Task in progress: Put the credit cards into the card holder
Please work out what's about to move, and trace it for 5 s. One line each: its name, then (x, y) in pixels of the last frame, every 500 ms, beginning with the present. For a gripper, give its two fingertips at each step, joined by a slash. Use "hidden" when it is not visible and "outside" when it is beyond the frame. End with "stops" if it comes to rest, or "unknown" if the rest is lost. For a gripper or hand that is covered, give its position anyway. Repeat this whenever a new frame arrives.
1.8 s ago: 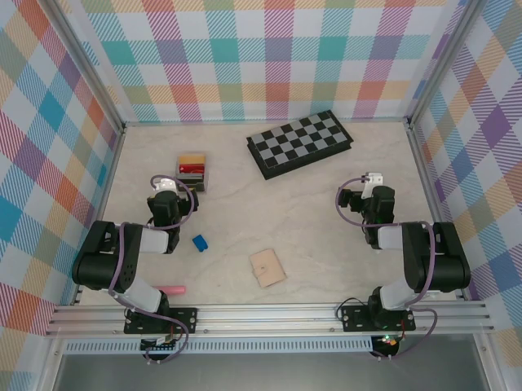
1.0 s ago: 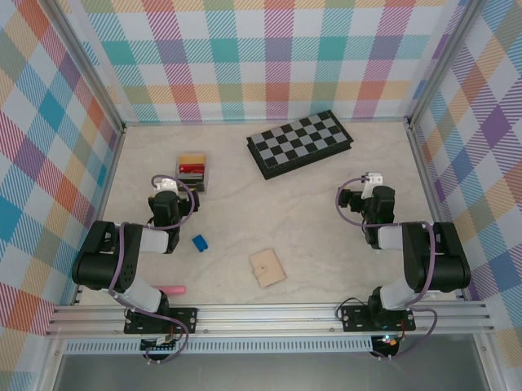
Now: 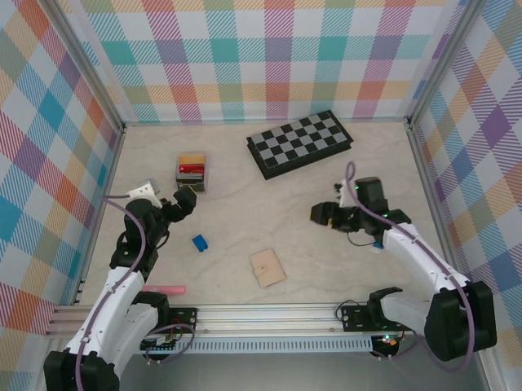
beige card holder wallet: (268, 268) (268, 268) (268, 263) (269, 255) (271, 239) (273, 237) (276, 240) (279, 241) stops
robot's left gripper: (166, 199)/(188, 189) (193, 211)/(212, 201) (199, 213)/(218, 203) (215, 215)/(235, 209) (246, 232)/(262, 230) (260, 223)/(273, 222) (264, 235)/(276, 235) (267, 244)/(277, 243) (272, 243)/(274, 242) stops
robot's right gripper: (309, 215)/(320, 218) (275, 271)/(282, 270) (271, 282)/(276, 281) (278, 262)/(285, 260) (284, 234)/(291, 234) (287, 237)/(292, 237) (284, 237)/(288, 238) (286, 235)/(290, 236) stops

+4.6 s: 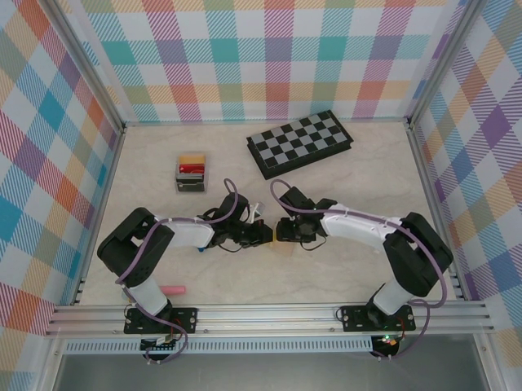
beige card holder wallet: (282, 239) (282, 239) (281, 239) (280, 241) (278, 248) (281, 251) (287, 250) stops
clear box of cards: (192, 173) (192, 173) (192, 173) (192, 173) (192, 173) (192, 173) (192, 173) (192, 173) (192, 173) (192, 173) (215, 179)
black credit card: (191, 187) (191, 187) (191, 187) (191, 187) (191, 187) hidden hidden hidden hidden (191, 187) (213, 193)
robot's left gripper: (274, 240)/(275, 240) (273, 240)/(274, 240) (271, 241)/(271, 241) (268, 245)/(269, 245) (267, 251)/(267, 251) (255, 260)/(263, 258) (226, 228)/(246, 225) (194, 200)/(217, 192) (165, 173)/(186, 157) (176, 167)/(191, 149) (188, 171)/(201, 154)
robot's right gripper: (282, 235)/(294, 236) (285, 237)/(292, 237) (302, 242)/(307, 241) (304, 242)/(311, 242) (302, 244)/(309, 244) (308, 239)/(319, 238) (307, 224)/(325, 224) (291, 228)/(310, 227) (280, 232)/(302, 232) (281, 229)/(307, 229) (283, 229)/(309, 230)

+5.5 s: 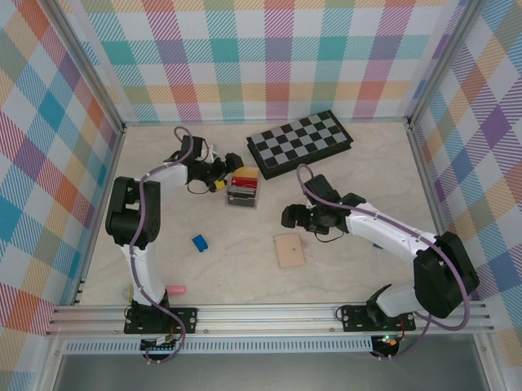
clear box of cards: (243, 187) (279, 199) (300, 205) (304, 209) (304, 209) (303, 209) (297, 210) stops
black credit card: (241, 201) (275, 212) (291, 216) (294, 219) (294, 219) (292, 219) (284, 215) (281, 214) (281, 214) (281, 214) hidden
robot's left gripper: (229, 182)/(244, 168) (267, 190)/(284, 181) (294, 194)/(311, 188) (289, 195)/(310, 191) (257, 187)/(281, 185) (245, 209)/(268, 204) (258, 218)/(272, 212) (268, 214)/(278, 208) (239, 211)/(252, 203) (223, 213)/(238, 205) (221, 214)/(236, 206)
robot's right gripper: (286, 221)/(308, 225) (302, 221)/(317, 228) (304, 215)/(316, 222) (301, 215)/(312, 222) (320, 204)/(340, 213) (309, 199)/(330, 210) (298, 202)/(315, 214) (309, 197)/(327, 203) (282, 206)/(295, 203) stops

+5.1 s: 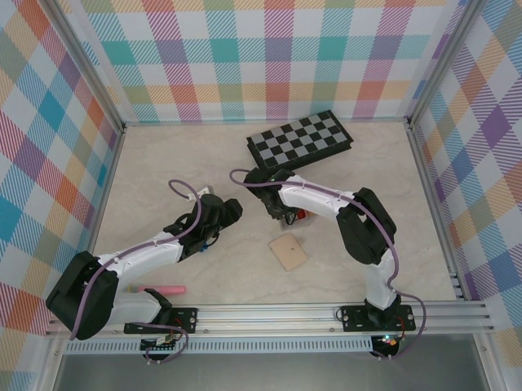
clear box of cards: (296, 210) (299, 210) (301, 210) (302, 209) (304, 209) (305, 208) stops
black credit card: hidden hidden hidden hidden hidden hidden hidden hidden (296, 199) (297, 187) (298, 182)
robot's left gripper: (221, 214)/(237, 206) (221, 215)/(237, 207) (222, 216)/(237, 207) (222, 216)/(237, 208) (225, 217)/(241, 209) (229, 218)/(245, 211) (231, 217)/(247, 210) (238, 215)/(254, 207) (267, 203)/(280, 195) (289, 191)/(292, 185) (293, 183)/(293, 183)
robot's right gripper: (285, 209)/(295, 205) (289, 208)/(294, 205) (291, 206)/(294, 205) (289, 207)/(298, 203) (291, 210)/(299, 206) (295, 206)/(299, 204) (297, 203)/(299, 202) (296, 200)/(296, 200) (306, 194)/(306, 194) (304, 187)/(304, 187) (304, 183)/(306, 184)

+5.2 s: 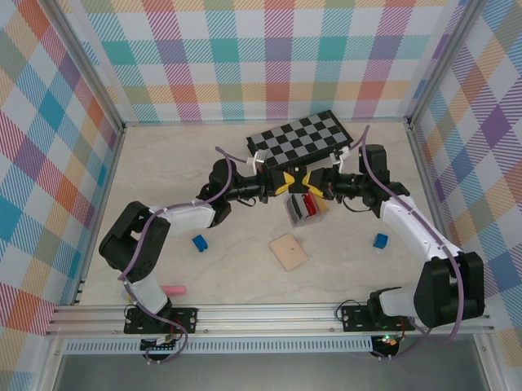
black credit card: (298, 180) (302, 182) (304, 211) (302, 243) (307, 241) (312, 247) (311, 253) stops
robot's left gripper: (293, 181)/(293, 181) (295, 183)/(297, 174) (245, 209)/(261, 197) (243, 237)/(262, 229) (253, 237)/(273, 231) (266, 244)/(288, 242) (266, 248)/(284, 248) (267, 247)/(285, 249) (273, 237)/(300, 239) (266, 249)/(295, 252) (266, 243)/(293, 245)
robot's right gripper: (304, 181)/(306, 184) (307, 177)/(307, 177) (308, 218)/(309, 218) (300, 242)/(300, 242) (312, 239)/(312, 239) (315, 246)/(315, 246) (314, 255)/(314, 255) (317, 251)/(317, 251) stops

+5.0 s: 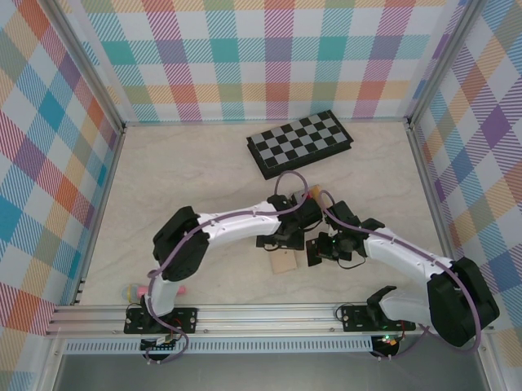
beige card holder wallet: (282, 256) (285, 257) (285, 257) (285, 257) (285, 257) (282, 255) (279, 254) (285, 251) (288, 250) stops
black credit card: (313, 252) (313, 252) (313, 252) (313, 252) (313, 252) (313, 252) (313, 252) (316, 241) (314, 240) (311, 243) (312, 244)
robot's left gripper: (266, 242)/(292, 244) (255, 247)/(283, 250) (266, 247)/(295, 250) (265, 248)/(294, 252) (268, 250)/(296, 254) (265, 246)/(289, 248) (260, 251)/(267, 251) (265, 250)/(265, 250) (272, 247)/(272, 247) stops
robot's right gripper: (320, 253)/(320, 253) (320, 253)/(320, 253) (320, 253)/(320, 253) (320, 253)/(320, 253) (320, 253)/(320, 253) (321, 253)/(321, 253) (321, 253)/(321, 253) (320, 242)/(320, 242) (315, 240)/(315, 240) (313, 245)/(313, 245) (314, 245)/(314, 245)

